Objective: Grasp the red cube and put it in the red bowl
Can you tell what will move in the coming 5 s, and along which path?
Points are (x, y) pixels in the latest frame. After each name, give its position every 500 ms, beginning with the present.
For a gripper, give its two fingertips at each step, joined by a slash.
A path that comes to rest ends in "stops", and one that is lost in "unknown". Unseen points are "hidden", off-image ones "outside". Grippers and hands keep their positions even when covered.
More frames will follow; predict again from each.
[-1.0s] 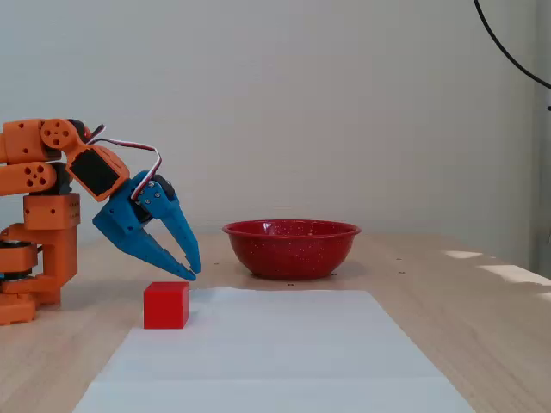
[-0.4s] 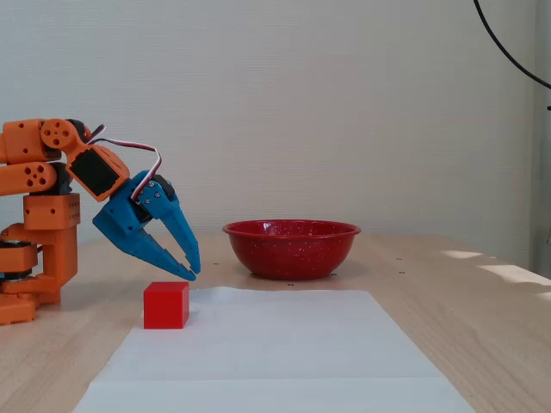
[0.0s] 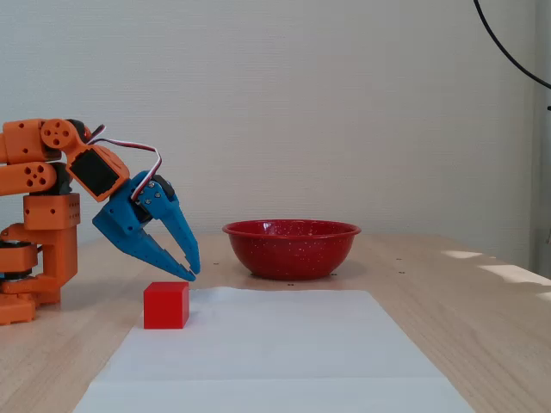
red cube: (166, 305) (166, 305) (166, 305) (166, 305) (166, 305) (166, 305) (166, 305) (167, 305) (171, 305) (175, 305) (176, 269)
blue gripper: (193, 279)/(197, 271) (163, 280)/(168, 274) (151, 252)/(158, 247) (133, 240)/(159, 237) (129, 249)/(215, 231) (134, 271)/(239, 246) (139, 295)/(245, 272) (136, 317)/(241, 301) (147, 323)/(230, 313) (157, 323)/(201, 323) (157, 286)/(201, 288)

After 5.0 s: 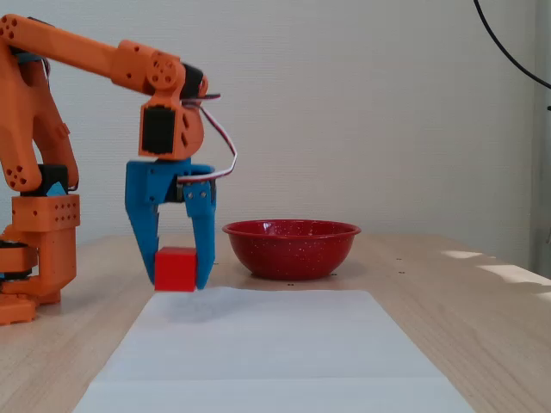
red cube: (176, 269) (197, 210) (236, 205) (275, 201) (308, 218) hidden hidden hidden hidden hidden hidden
blue gripper: (157, 286)/(201, 288) (179, 226)/(221, 228) (221, 222)/(257, 216) (264, 218)/(293, 205) (288, 219)/(315, 200) (284, 213)/(298, 202) (278, 172)/(282, 166) (260, 172)/(265, 165) (235, 208)/(240, 201) (216, 238)/(220, 230) (205, 258)/(209, 250)

